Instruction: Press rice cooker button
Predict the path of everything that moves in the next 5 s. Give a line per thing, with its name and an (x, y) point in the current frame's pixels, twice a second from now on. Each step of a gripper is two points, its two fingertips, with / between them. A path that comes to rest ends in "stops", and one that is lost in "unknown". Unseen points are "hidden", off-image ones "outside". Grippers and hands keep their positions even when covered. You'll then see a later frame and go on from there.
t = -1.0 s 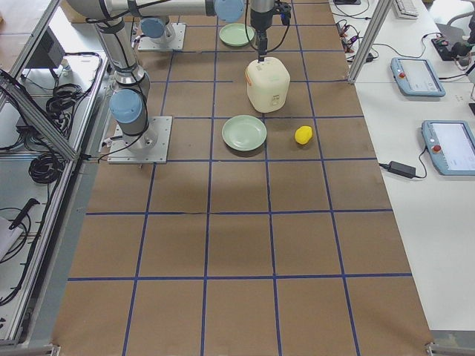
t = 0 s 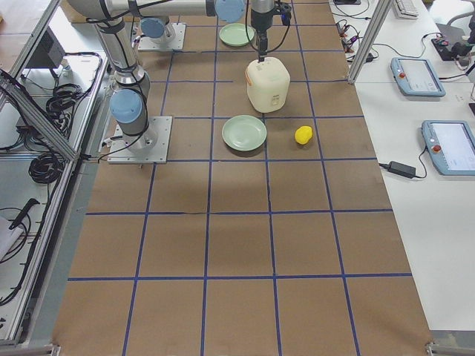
black robot gripper: (260, 62)/(263, 62) (262, 60)/(264, 60) (265, 58)/(267, 58) (272, 62)/(274, 62) (279, 67)/(281, 67) (280, 70)/(282, 70) (281, 73)/(283, 73) stops

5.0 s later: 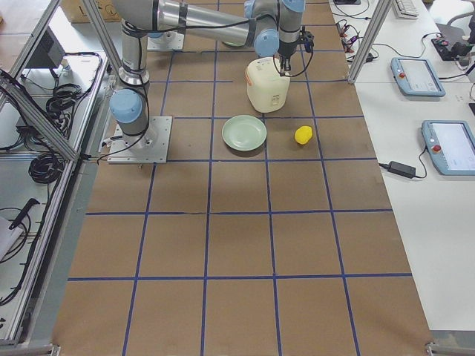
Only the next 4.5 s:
cream rice cooker lid: (268, 70) (268, 70) (268, 69) (268, 67) (268, 65) (268, 61) (264, 49) (263, 44) stops
black robot gripper: (282, 76)/(284, 76) (280, 77)/(282, 77) (278, 76)/(280, 76) (276, 73)/(279, 73) (275, 70)/(277, 70) (274, 66)/(276, 66) (275, 60)/(277, 60) (273, 59)/(275, 59) (269, 61)/(271, 61) (266, 63)/(269, 63)

